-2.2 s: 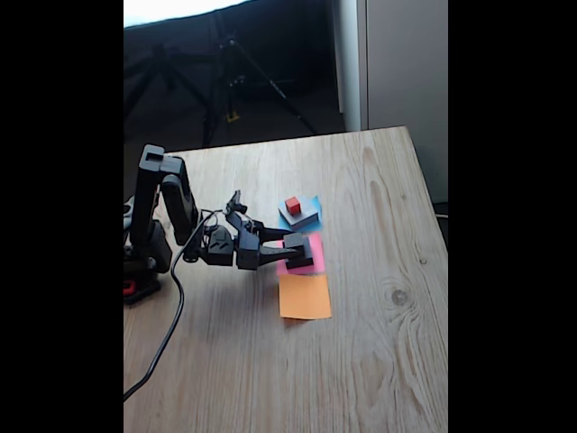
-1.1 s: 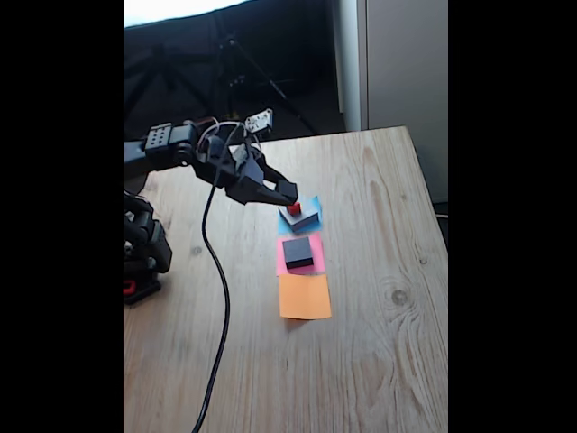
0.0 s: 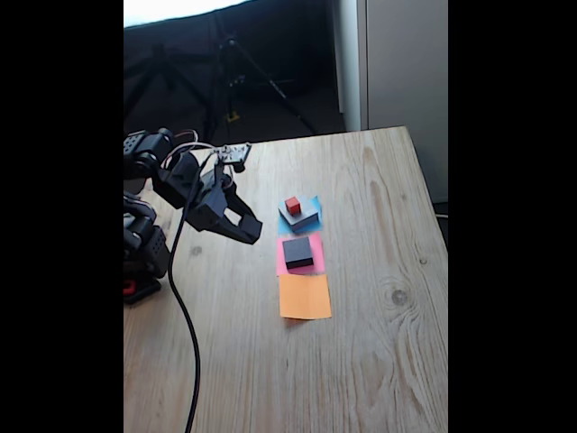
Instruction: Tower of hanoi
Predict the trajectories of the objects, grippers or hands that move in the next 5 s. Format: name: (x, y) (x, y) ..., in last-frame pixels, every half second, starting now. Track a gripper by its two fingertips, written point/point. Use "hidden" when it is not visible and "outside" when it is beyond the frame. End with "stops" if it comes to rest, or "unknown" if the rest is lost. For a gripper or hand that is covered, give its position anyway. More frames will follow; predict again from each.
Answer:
small black cube: (251, 228) (278, 270) (286, 276) (293, 282) (298, 287) (300, 290) stops
black robot gripper: (253, 242)/(260, 225) (282, 282)/(288, 266) (292, 288)/(296, 271) (299, 294)/(302, 275) (304, 298)/(306, 279) (307, 301)/(309, 282) (305, 308)/(307, 289) (307, 308)/(312, 281) (308, 294)/(316, 267) (276, 243)/(280, 225) (243, 193)/(245, 184)

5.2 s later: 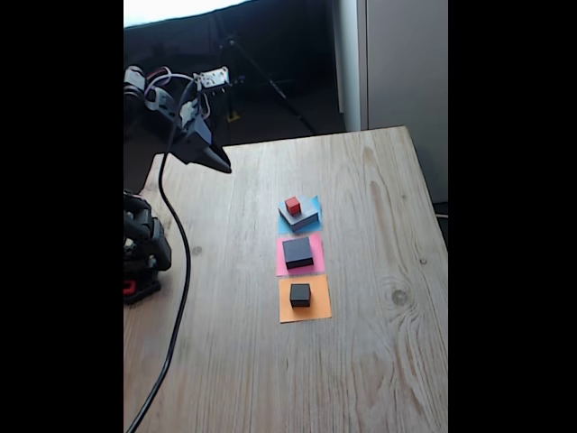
black robot gripper: (230, 172)/(231, 167) (222, 163)/(222, 159) (232, 178)/(228, 167) (264, 195)/(249, 171) (291, 207)/(263, 173) (296, 208)/(266, 176) (300, 209)/(269, 179) (302, 213)/(270, 185) (303, 212)/(272, 185) (303, 214)/(277, 189) (303, 213)/(283, 192)

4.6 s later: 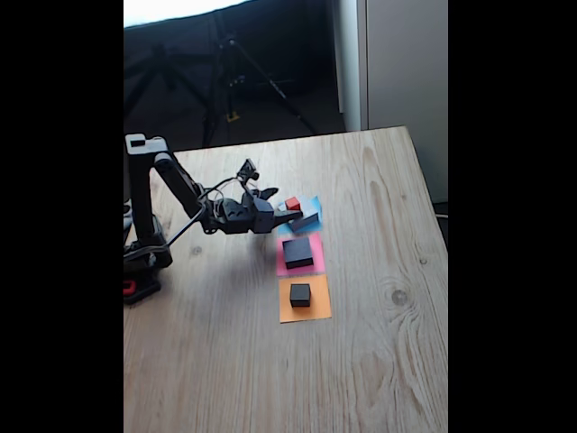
small red cube: (293, 206) (292, 206) (292, 206) (291, 205) (289, 203) (289, 198) (290, 194) (261, 170) (227, 170) (236, 207) (269, 246)
black robot gripper: (303, 214)/(279, 189) (303, 213)/(284, 193) (302, 212)/(290, 196) (301, 210)/(293, 197) (300, 206)/(292, 194) (301, 202)/(293, 191) (302, 197)/(295, 187) (271, 176)/(267, 165) (237, 178)/(236, 164) (244, 218)/(247, 204) (276, 257)/(280, 242)

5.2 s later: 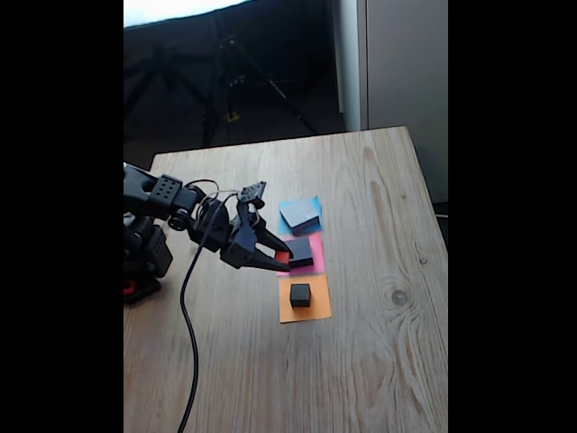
small red cube: (282, 260) (292, 271) (297, 278) (296, 281) stops
black robot gripper: (289, 270)/(293, 255) (300, 280)/(304, 265) (306, 287)/(309, 273) (304, 290)/(308, 276) (304, 292)/(307, 278) (305, 292)/(309, 277) (307, 289)/(313, 265) (323, 259)/(326, 240) (298, 235)/(298, 227) (252, 204)/(252, 197) (239, 199)/(240, 189)

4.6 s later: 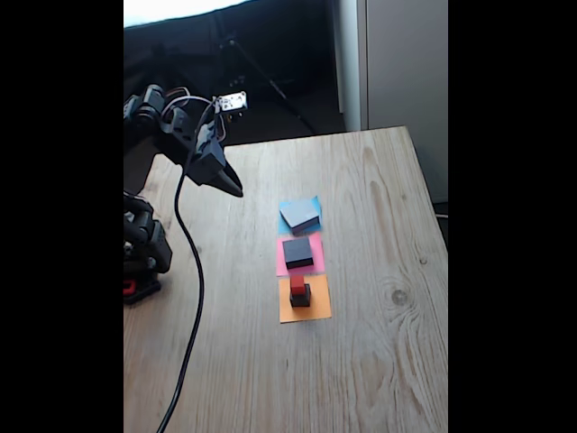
black robot gripper: (242, 197)/(243, 190) (239, 199)/(239, 189) (262, 225)/(257, 196) (283, 248)/(273, 202) (291, 255)/(273, 205) (286, 260)/(267, 211) (283, 268)/(265, 218) (289, 267)/(270, 219) (294, 268)/(275, 222) (296, 267)/(281, 226) (298, 265)/(289, 232)

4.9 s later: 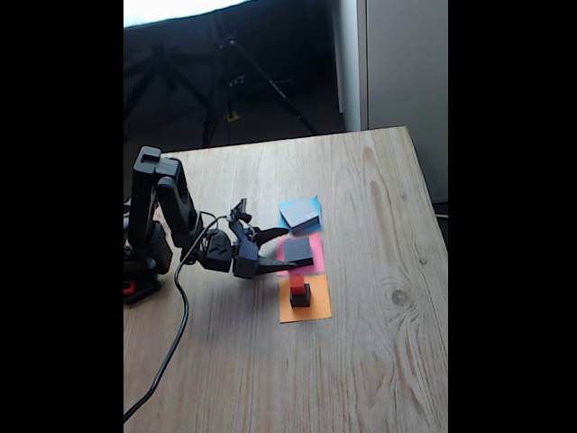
flat dark square block: (298, 253) (298, 253) (298, 253) (299, 252) (304, 245) (309, 238) (285, 195) (262, 152) (242, 146) (262, 181) (281, 205)
black robot gripper: (298, 265)/(288, 231) (299, 266)/(292, 235) (299, 266)/(294, 238) (300, 266)/(296, 239) (305, 259)/(300, 233) (309, 253)/(304, 226) (286, 209)/(279, 187) (263, 165)/(255, 147) (244, 157)/(235, 140) (265, 193)/(256, 174) (283, 215)/(275, 195)

